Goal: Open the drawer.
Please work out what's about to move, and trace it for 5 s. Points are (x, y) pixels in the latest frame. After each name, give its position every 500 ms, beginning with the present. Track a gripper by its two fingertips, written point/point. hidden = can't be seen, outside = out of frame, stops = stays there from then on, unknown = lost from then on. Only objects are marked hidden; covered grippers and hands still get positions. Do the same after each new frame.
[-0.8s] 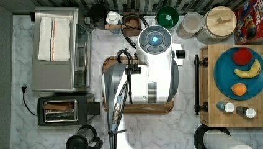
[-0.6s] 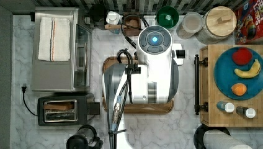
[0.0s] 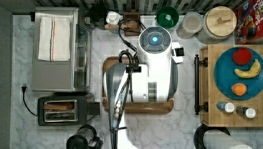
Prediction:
gripper: (161, 74)/(144, 62) (170, 70)/(150, 67) (192, 69)/(172, 66) (211, 75)/(191, 72) (213, 71)/(193, 69) (205, 73)/(187, 72) (204, 78)/(186, 77) (205, 80)/(187, 79) (201, 81)/(184, 80) (200, 82)/(184, 79) (199, 82)/(182, 78)

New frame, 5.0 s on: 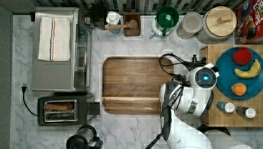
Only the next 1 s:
wooden drawer with black handle: (221, 85) (204, 85) (187, 85)
gripper: (199, 82)/(182, 78) (181, 79)/(165, 76) (159, 76)/(143, 75)

